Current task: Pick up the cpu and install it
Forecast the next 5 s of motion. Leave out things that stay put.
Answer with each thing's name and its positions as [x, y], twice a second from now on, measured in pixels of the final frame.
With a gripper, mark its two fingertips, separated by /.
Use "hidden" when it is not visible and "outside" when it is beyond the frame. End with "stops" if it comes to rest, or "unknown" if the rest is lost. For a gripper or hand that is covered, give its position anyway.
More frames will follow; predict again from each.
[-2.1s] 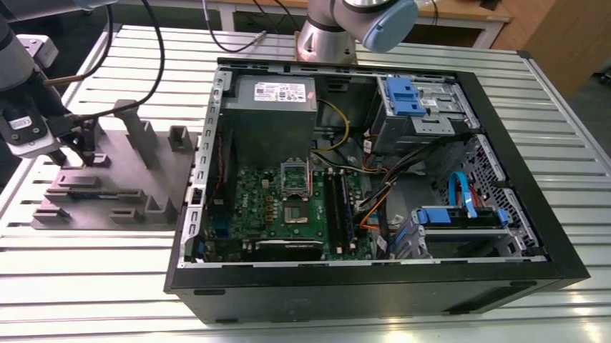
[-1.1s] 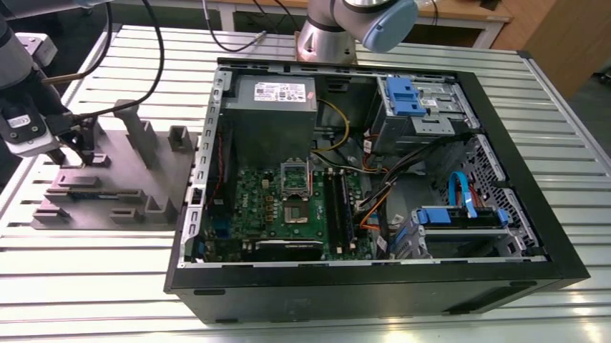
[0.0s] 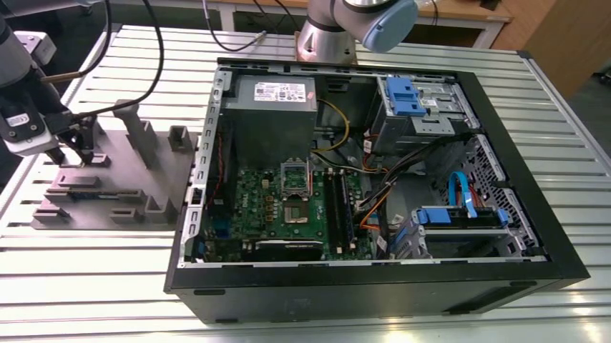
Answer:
square silver CPU chip: [71, 156] [70, 155] [69, 154] [68, 153] [68, 152] [67, 152] [66, 151] [65, 150] [63, 147] stops
gripper: [91, 167]/[66, 167] [90, 166]/[65, 167] [90, 165]/[64, 166] [89, 164]/[63, 164] [88, 163]/[62, 163] [87, 162]/[61, 162] [86, 161]/[60, 161] [85, 159]/[59, 160] [83, 157]/[57, 158] stops

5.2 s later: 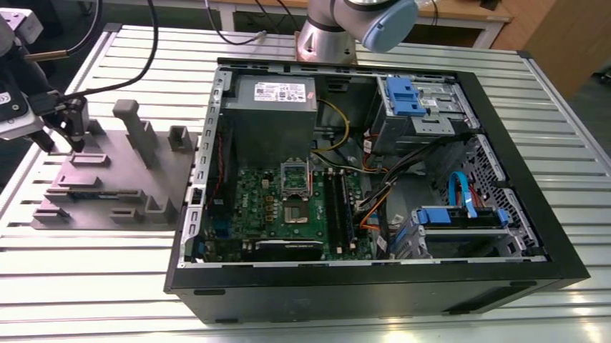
square silver CPU chip: [60, 145] [60, 144] [59, 143] [58, 141] [55, 138] [53, 136] stops
gripper: [81, 155]/[55, 155] [81, 155]/[55, 155] [81, 154]/[54, 155] [80, 154]/[54, 154] [77, 150]/[51, 150] [74, 146]/[47, 147] stops

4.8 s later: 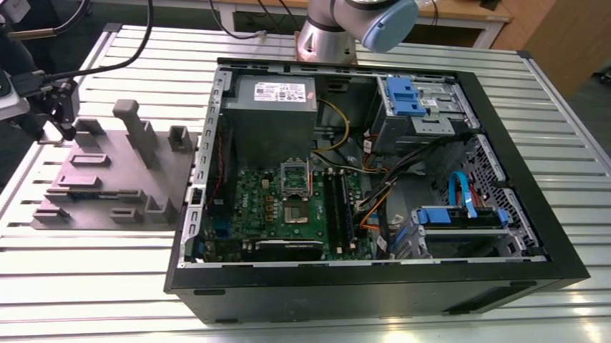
square silver CPU chip: [51, 133] [50, 132] [49, 131] [49, 131] [48, 130] [47, 130] [46, 128] [44, 127] stops
gripper: [72, 144]/[45, 144] [71, 143]/[44, 143] [71, 142]/[43, 142] [70, 141]/[42, 142] [70, 141]/[42, 141] [69, 140]/[41, 140] [68, 139]/[39, 140] [66, 137]/[38, 137] stops

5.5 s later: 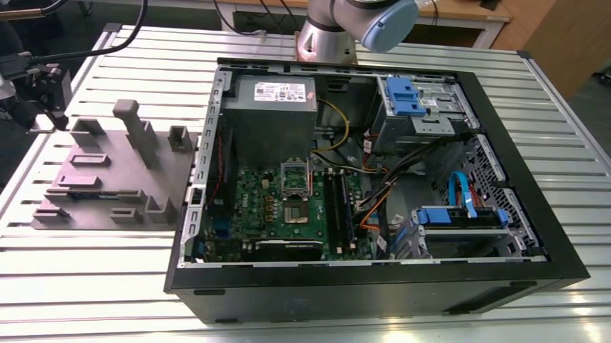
square silver CPU chip: [42, 123] [41, 122] [39, 120] [38, 118] [37, 117] [36, 116] stops
gripper: [64, 134]/[36, 134] [64, 133]/[35, 133] [63, 131]/[34, 131] [61, 129]/[32, 129] [59, 127]/[30, 127] [59, 127]/[30, 127] stops

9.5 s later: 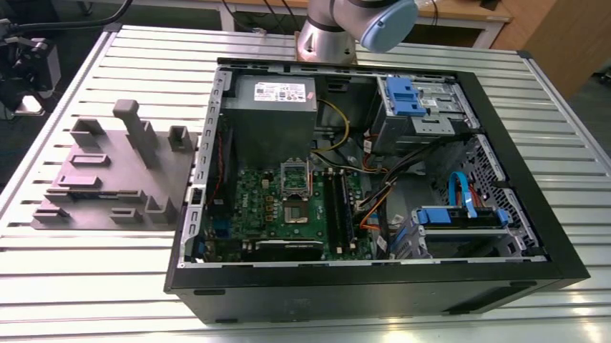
square silver CPU chip: [28, 105] [26, 102] [23, 99] [20, 95] [17, 91] [14, 87] [10, 83] stops
gripper: [52, 116]/[22, 116] [50, 114]/[20, 113] [48, 110]/[17, 109] [45, 106]/[14, 106] [42, 102]/[11, 102] [39, 98]/[7, 97] [36, 94]/[4, 93] stops

